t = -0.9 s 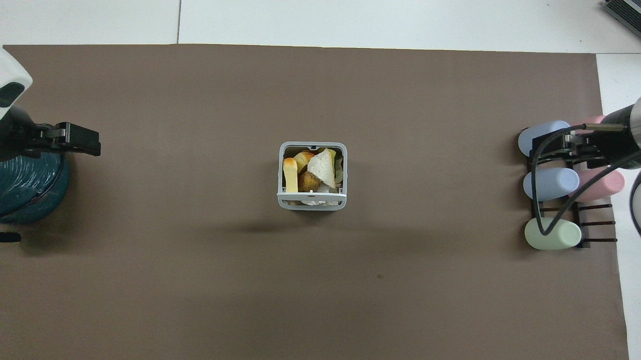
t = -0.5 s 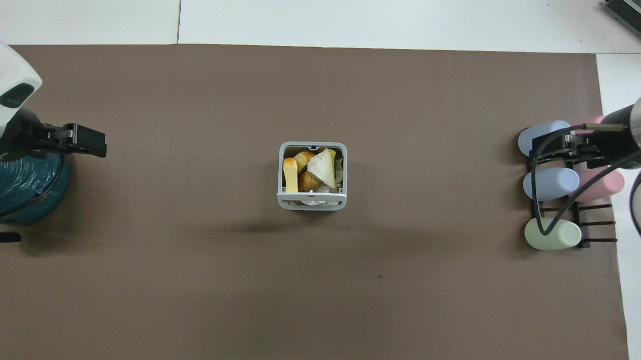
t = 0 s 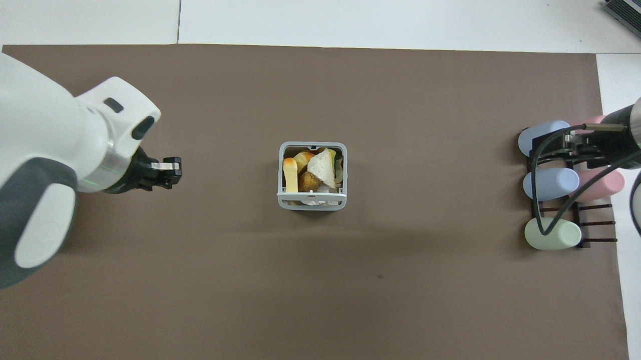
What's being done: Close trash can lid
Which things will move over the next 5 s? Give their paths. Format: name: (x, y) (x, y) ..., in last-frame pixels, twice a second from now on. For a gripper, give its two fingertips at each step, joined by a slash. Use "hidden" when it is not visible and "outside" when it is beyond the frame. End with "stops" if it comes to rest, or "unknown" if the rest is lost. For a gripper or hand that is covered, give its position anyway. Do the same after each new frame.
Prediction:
white trash can lid: (312, 198) (312, 198) (312, 194) (312, 184) (312, 179) stops
robot's left gripper: (169, 181)/(148, 184) (244, 204)/(243, 204) (278, 191)/(277, 191) (288, 169)/(287, 170) (294, 162)/(293, 162) (297, 158)/(296, 158) (300, 155)/(299, 155) (301, 152)/(300, 152) (298, 149)/(297, 149) (238, 131)/(237, 131) (154, 142)/(151, 142)

